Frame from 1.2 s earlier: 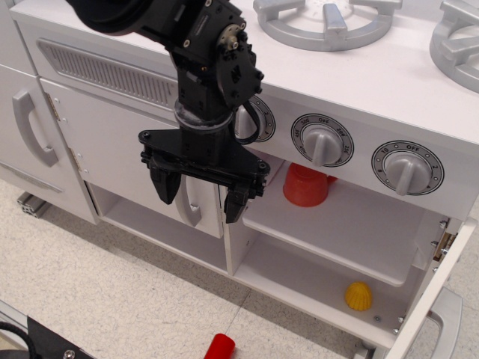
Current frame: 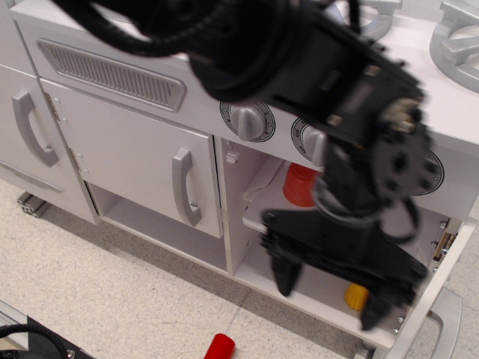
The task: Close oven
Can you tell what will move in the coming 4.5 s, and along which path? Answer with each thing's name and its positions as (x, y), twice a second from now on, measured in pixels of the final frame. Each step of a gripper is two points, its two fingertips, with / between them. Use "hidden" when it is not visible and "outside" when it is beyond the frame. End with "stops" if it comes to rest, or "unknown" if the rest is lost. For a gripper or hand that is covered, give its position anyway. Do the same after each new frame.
white oven door with window: (438, 310) (434, 311) (431, 312) (405, 315) (349, 307) (316, 294) (317, 285) (318, 276) (322, 264) (329, 251)
red cup: (307, 184) hidden hidden hidden hidden (307, 184) (307, 184) (307, 184) (296, 208) (273, 256)
black gripper: (285, 295)/(367, 329) (286, 312)/(369, 340) (287, 328)/(370, 350) (273, 324)/(346, 351) (231, 266)/(293, 300) (203, 229)/(264, 257) (204, 239)/(263, 263) (205, 250)/(262, 270) (207, 244)/(264, 260) (212, 221)/(268, 233)

